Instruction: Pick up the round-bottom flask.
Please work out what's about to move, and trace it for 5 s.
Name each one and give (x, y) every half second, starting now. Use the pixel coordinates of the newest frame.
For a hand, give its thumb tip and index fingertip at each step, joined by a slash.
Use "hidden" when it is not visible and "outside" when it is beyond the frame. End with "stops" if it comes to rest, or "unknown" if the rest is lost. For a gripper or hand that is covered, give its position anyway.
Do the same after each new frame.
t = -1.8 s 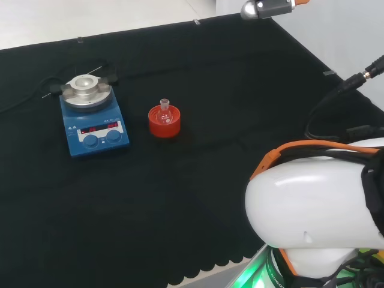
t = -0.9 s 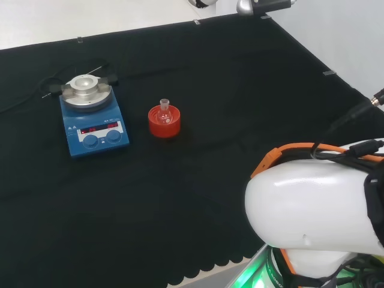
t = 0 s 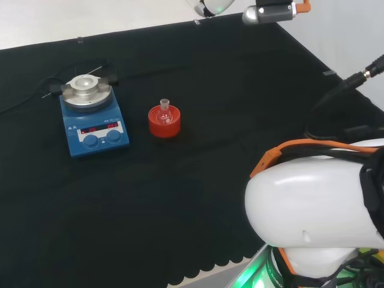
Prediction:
five-fingered robot hand: (197, 9)/(211, 0) (197, 17)/(213, 0) (196, 25)/(214, 0) (180, 33)/(204, 9) (174, 40)/(197, 18) (175, 45)/(194, 25) (176, 50)/(192, 32) (176, 53)/(190, 37) (174, 57)/(186, 41) (168, 64)/(179, 48) (163, 73)/(173, 57)

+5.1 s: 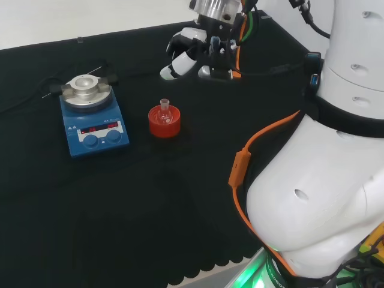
five-fingered robot hand: (163, 74)/(172, 59) (160, 84)/(169, 68) (162, 81)/(169, 66) (162, 73)/(170, 58) (159, 67)/(166, 54) (153, 71)/(161, 57) (150, 78)/(156, 63) (151, 85)/(156, 70) (153, 91)/(157, 76) (156, 97)/(160, 82) (159, 101)/(163, 87)

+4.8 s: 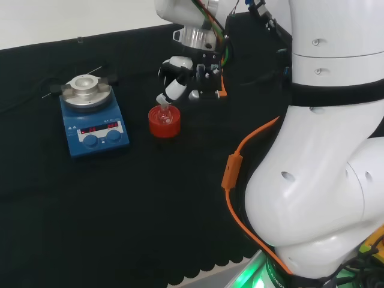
five-fingered robot hand: (159, 100)/(163, 85) (159, 104)/(164, 90) (160, 109)/(164, 94) (160, 114)/(165, 98) (158, 118)/(163, 101) (158, 118)/(162, 102) (161, 116)/(162, 102) (163, 114)/(163, 102) (165, 112)/(163, 102) (162, 112)/(162, 102) (160, 113)/(160, 102)

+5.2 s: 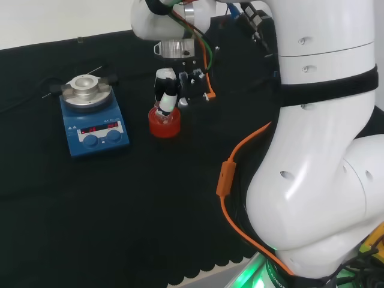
clear glass round-bottom flask: (163, 113) (162, 113) (162, 113) (163, 112) (163, 111) (163, 109) (163, 106) (163, 102) (162, 100) (160, 101) (159, 100)
five-fingered robot hand: (158, 113)/(159, 102) (159, 112)/(160, 101) (160, 112)/(161, 101) (163, 112)/(161, 100) (167, 110)/(161, 98) (167, 108)/(161, 97) (167, 105)/(161, 94) (167, 101)/(161, 90) (167, 100)/(160, 88) (165, 100)/(159, 89) (164, 99)/(157, 88)

